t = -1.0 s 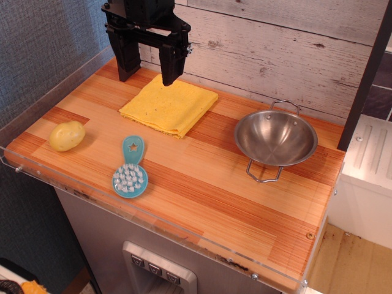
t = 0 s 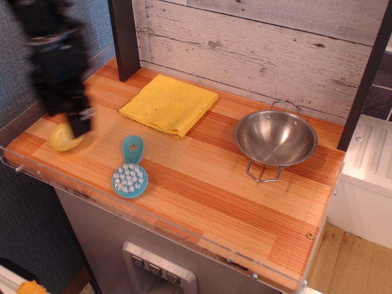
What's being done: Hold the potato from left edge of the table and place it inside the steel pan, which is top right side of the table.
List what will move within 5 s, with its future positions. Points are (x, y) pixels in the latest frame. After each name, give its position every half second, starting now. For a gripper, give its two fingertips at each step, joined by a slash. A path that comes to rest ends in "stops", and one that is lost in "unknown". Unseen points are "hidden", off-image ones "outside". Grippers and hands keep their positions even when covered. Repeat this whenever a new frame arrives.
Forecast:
yellow potato: (67, 136) (67, 136) (67, 136) (65, 132) (66, 121) (155, 110) (265, 121) (277, 148) (264, 148) (268, 142) (265, 146)
black robot gripper: (53, 114)/(80, 135) (13, 124)/(42, 143) (34, 129)/(61, 149) (48, 138)/(71, 155) (51, 128)/(75, 142) (140, 117)/(171, 130) (246, 129)/(280, 142) (245, 137)/(287, 154) (190, 119)/(240, 140) (116, 105)/(164, 125) (97, 123)/(139, 138)

